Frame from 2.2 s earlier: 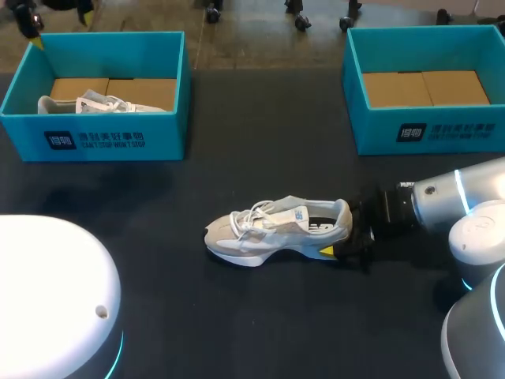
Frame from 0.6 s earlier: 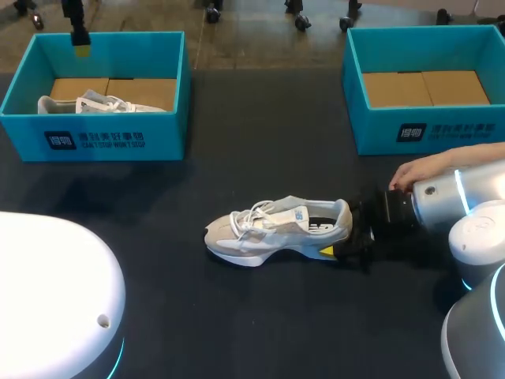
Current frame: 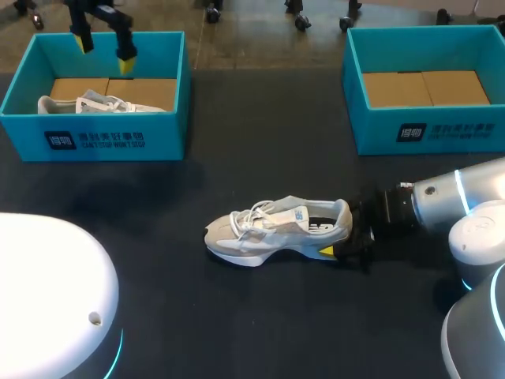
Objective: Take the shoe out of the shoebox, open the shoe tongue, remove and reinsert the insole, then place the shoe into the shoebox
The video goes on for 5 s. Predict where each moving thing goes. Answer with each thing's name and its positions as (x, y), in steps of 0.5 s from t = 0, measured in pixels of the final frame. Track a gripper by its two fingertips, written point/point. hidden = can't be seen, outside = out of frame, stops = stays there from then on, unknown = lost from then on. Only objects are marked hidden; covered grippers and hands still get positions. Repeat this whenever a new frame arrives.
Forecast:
robot's left gripper: (91, 53)/(125, 71) (129, 96)/(169, 110) (170, 129)/(208, 148) (175, 131)/(212, 150) (179, 131)/(218, 148) (190, 154)/(236, 160) (218, 191)/(263, 197) (239, 206)/(284, 209) (262, 207)/(306, 210) (270, 208)/(312, 211) (270, 215)/(310, 220)

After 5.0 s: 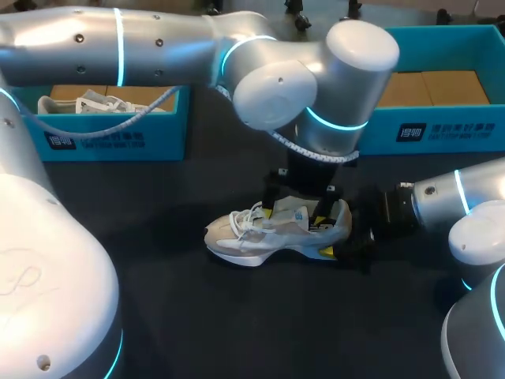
robot's left gripper: (270, 215)/(311, 220) (260, 216)/(300, 223) (253, 209)/(295, 216) (263, 212)/(277, 213) (249, 213)/(252, 213) (233, 218)/(235, 218) (216, 233)/(229, 232) (194, 240)/(234, 235) (202, 216)/(246, 215) (218, 186)/(258, 197) (247, 163)/(275, 189)

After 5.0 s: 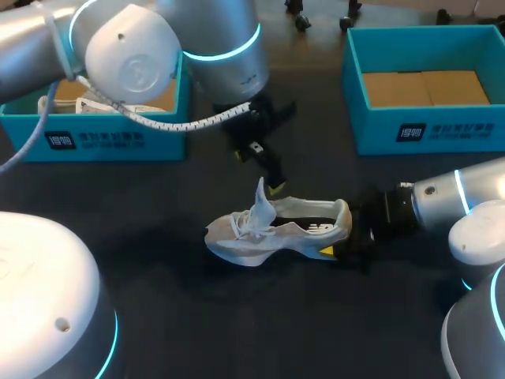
robot's left gripper: (247, 163)/(275, 189) (287, 169)/(291, 186) (296, 177)/(296, 178) (299, 182)/(299, 182) (309, 202)/(309, 203) (311, 217)/(311, 217) (309, 229)/(309, 230) (308, 229)/(307, 235) (307, 229)/(305, 242) (305, 231)/(303, 241) (304, 230)/(304, 233)

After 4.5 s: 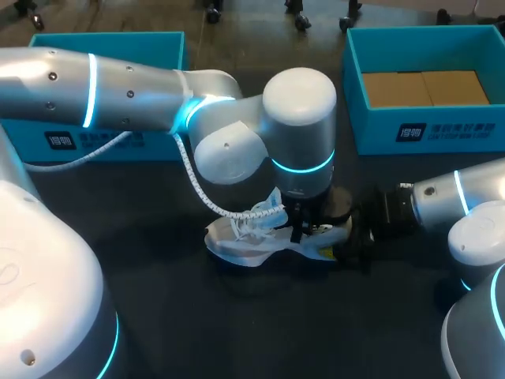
blue and black insole: (282, 234) (283, 231) (284, 225) (285, 222) (287, 221) (289, 221) (292, 220) (292, 220) (292, 220) (297, 215) (315, 198)
robot's left gripper: (305, 231)/(303, 241) (304, 230)/(304, 233) (301, 215)/(301, 216) (296, 205)/(296, 206) (297, 202)/(297, 203) (315, 210)/(315, 211) (322, 198)/(318, 226) (322, 195)/(321, 234) (323, 202)/(323, 224) (323, 214)/(323, 216) (342, 190)/(342, 192)

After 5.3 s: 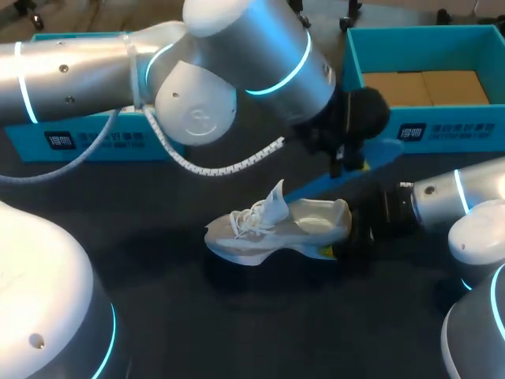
blue and black insole: (335, 178) (376, 138) (396, 114) (401, 108) (410, 103) (398, 107) (354, 109) (328, 120) (319, 130) (314, 136) (313, 137)
robot's left gripper: (363, 167)/(363, 170) (402, 124)/(402, 127) (422, 94)/(423, 97) (421, 91)/(421, 94) (431, 79)/(432, 82) (421, 70)/(422, 70) (382, 70)/(383, 70) (355, 73)/(356, 72) (346, 77)/(347, 76) (338, 82)/(338, 82) (336, 85)/(336, 84)

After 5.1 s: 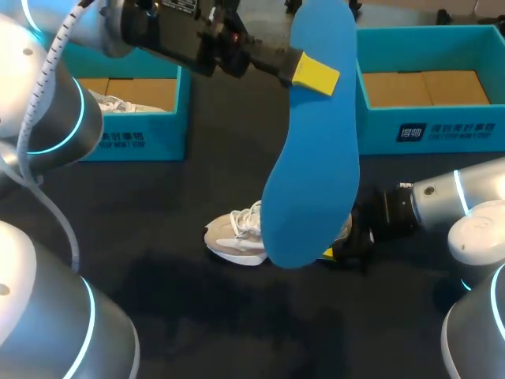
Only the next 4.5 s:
robot's right gripper: (319, 254)/(318, 220) (326, 251)/(327, 217) (333, 246)/(332, 212) (333, 245)/(332, 211) (333, 244)/(333, 210) (336, 233)/(338, 198) (333, 223)/(338, 189) (334, 229)/(339, 194) (331, 233)/(334, 197) (326, 235)/(329, 198)

